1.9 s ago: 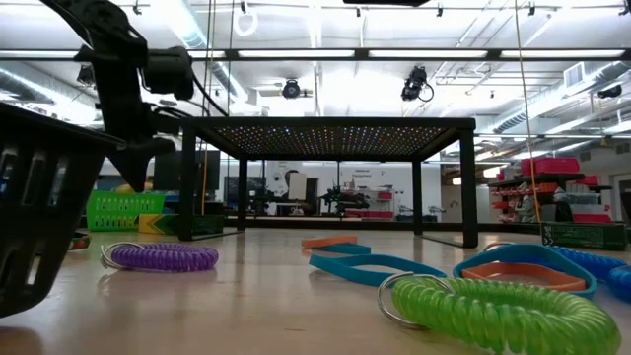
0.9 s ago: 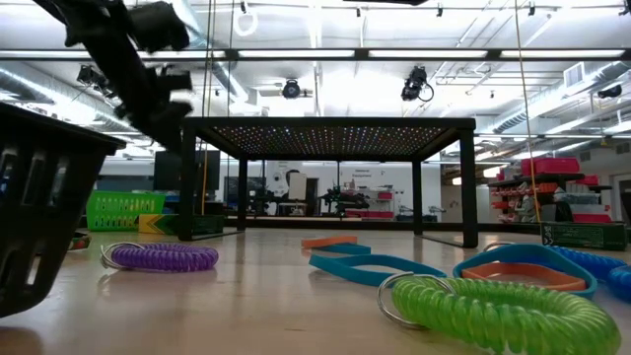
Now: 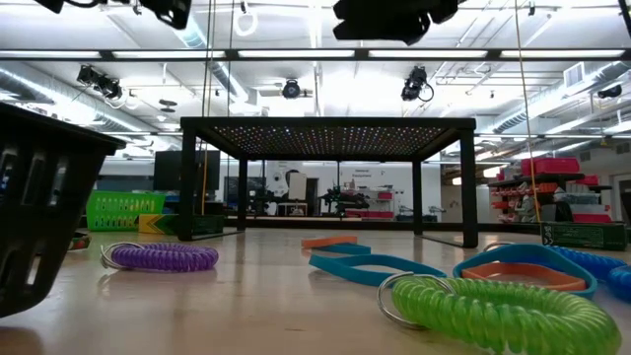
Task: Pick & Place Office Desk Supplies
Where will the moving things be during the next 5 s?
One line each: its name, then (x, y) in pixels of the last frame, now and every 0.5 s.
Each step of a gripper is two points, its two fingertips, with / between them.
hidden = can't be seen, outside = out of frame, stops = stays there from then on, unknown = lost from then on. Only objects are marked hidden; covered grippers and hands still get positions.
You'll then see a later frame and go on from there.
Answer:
blue spiral coil keychain: (572, 263) (572, 263) (572, 263) (572, 263) (571, 263) (570, 264) (554, 261) (528, 255) (430, 151) hidden hidden
robot's right gripper: (336, 11)/(335, 32) (348, 77)/(339, 100) (487, 94)/(459, 124) (565, 178)/(525, 197) (619, 220)/(569, 233) (596, 262)/(555, 262) (543, 259)/(532, 257) (530, 254)/(530, 254) (438, 149)/(437, 149) outside outside

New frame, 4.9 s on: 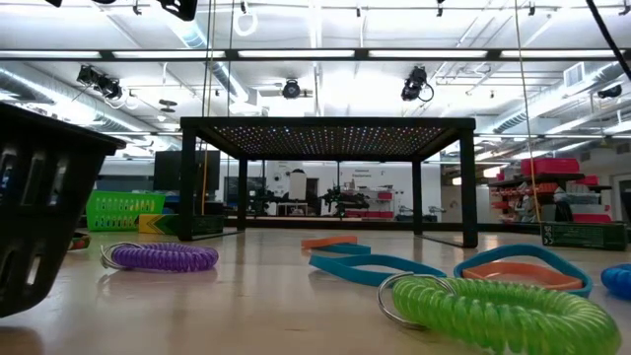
blue spiral coil keychain: hidden hidden hidden hidden hidden hidden hidden hidden (213, 46) (182, 117) (160, 165)
robot's left gripper: outside outside outside outside outside outside outside outside (217, 39)/(216, 38) (181, 110)/(182, 110) (154, 153)/(155, 153)
robot's right gripper: outside outside outside outside outside outside outside outside outside/(274, 22) outside/(281, 3) outside/(283, 5)

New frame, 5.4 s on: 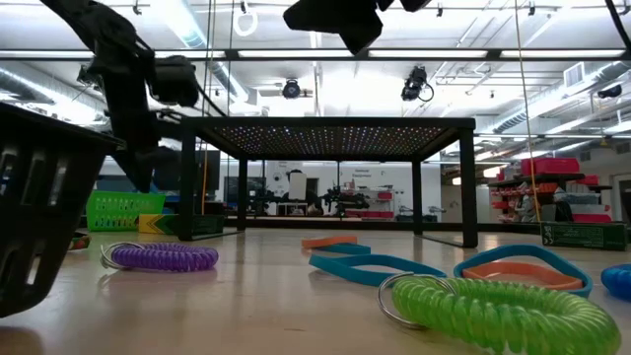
blue spiral coil keychain: (622, 281) (622, 281) (622, 281) (622, 281) (622, 281) (619, 278) (583, 269) (525, 228) (428, 117) (317, 23) (276, 2)
robot's left gripper: (144, 190)/(146, 191) (151, 171)/(162, 177) (233, 52)/(227, 36) outside outside outside outside outside outside outside outside
robot's right gripper: outside/(291, 17) outside/(292, 19) (366, 77)/(349, 102) (603, 145)/(538, 172) outside/(577, 237) outside/(589, 287) (589, 290)/(582, 288) (512, 228)/(509, 227) (446, 129)/(445, 129) outside outside

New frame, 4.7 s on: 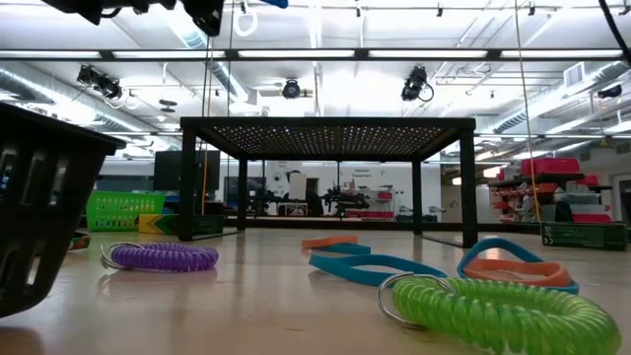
blue spiral coil keychain: (275, 1) (276, 3) (273, 2) (272, 5) (270, 13) (241, 48) (189, 88) (162, 131) (143, 175) (131, 196) hidden
robot's left gripper: outside outside (273, 4)/outside (272, 10)/outside (270, 20)/(270, 17) (251, 50)/(251, 49) (185, 93)/(185, 93) (152, 129)/(153, 129) (140, 170)/(142, 170) (126, 197)/(129, 200) (129, 181)/(143, 192)

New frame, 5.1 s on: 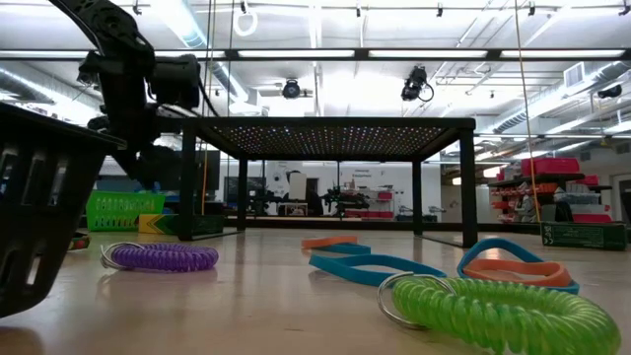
teal silicone wristband: (517, 267) (517, 267) (517, 267) (517, 267) (517, 267) (517, 267) (540, 268) (554, 212) (585, 151) hidden hidden
orange silicone wristband: (517, 273) (517, 273) (517, 273) (517, 273) (517, 273) (517, 273) (533, 276) (538, 277) stops
robot's left gripper: (134, 177)/(149, 188) (148, 157)/(164, 166) (195, 132)/(208, 135) (232, 69)/(229, 56) (227, 43)/(218, 27) (226, 43)/(217, 27) stops
robot's right gripper: outside outside outside/(389, 24) (471, 13)/(441, 56) (503, 158)/(465, 179) (512, 237)/(476, 243) (494, 247)/(484, 248) (497, 225)/(497, 225) (517, 123)/(517, 123) outside outside

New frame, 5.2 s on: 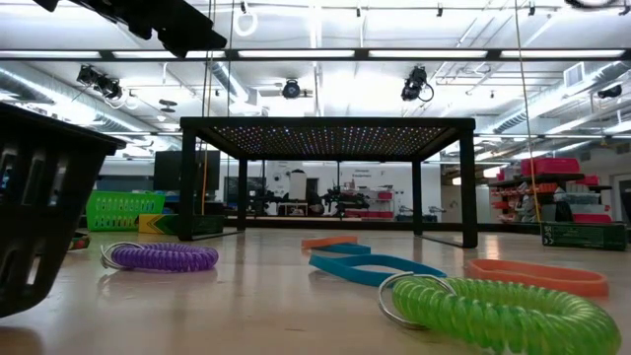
robot's right gripper: outside outside outside (560, 114)/(520, 132) (611, 215)/(526, 218) (620, 303)/(531, 278) (563, 302)/(561, 301) (539, 196)/(539, 196) (597, 158)/(577, 163) (546, 227)/(491, 222) (596, 331)/(536, 305)

